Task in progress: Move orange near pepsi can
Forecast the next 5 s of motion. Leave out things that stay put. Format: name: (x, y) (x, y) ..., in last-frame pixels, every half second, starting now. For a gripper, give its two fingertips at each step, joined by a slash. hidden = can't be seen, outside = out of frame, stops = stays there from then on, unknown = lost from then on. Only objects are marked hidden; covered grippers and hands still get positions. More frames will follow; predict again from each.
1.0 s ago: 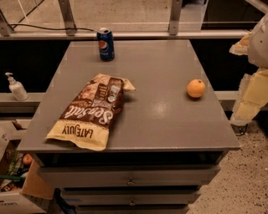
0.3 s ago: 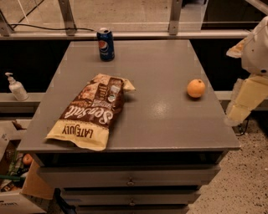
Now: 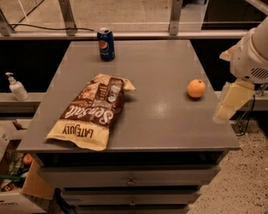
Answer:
orange: (196, 89) (196, 89) (196, 89) (196, 89) (196, 89) (196, 88) (196, 83) (192, 76) (178, 71) (176, 69) (170, 61)
robot gripper with yellow fingers: (219, 120)/(220, 57) (202, 114)/(207, 61) (188, 109)/(196, 64) (186, 107)/(195, 65) (189, 107)/(197, 67) (190, 103)/(195, 74) (191, 94)/(194, 75) (187, 86)/(190, 71) (173, 81)/(176, 66) (171, 78)/(174, 64) (165, 70)/(168, 57)

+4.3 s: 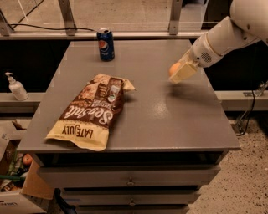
orange: (178, 71) (172, 64) (167, 57) (159, 51) (146, 49) (133, 47) (124, 48) (119, 50) (119, 52) (119, 53) (117, 54)
robot gripper with yellow fingers: (173, 81)/(175, 66) (167, 73)/(170, 60) (161, 65)/(164, 53) (152, 59)/(156, 47) (140, 57)/(144, 46) (127, 54)/(131, 44) (119, 56)/(122, 45) (114, 58)/(118, 47) (114, 60)/(118, 48) (114, 61)/(118, 49) (114, 63)/(121, 47)

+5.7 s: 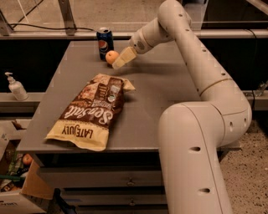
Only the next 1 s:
orange: (112, 58) (108, 59) (105, 60)
robot gripper with yellow fingers: (115, 66)/(128, 42) (130, 65)/(143, 41) (145, 64)/(158, 39)

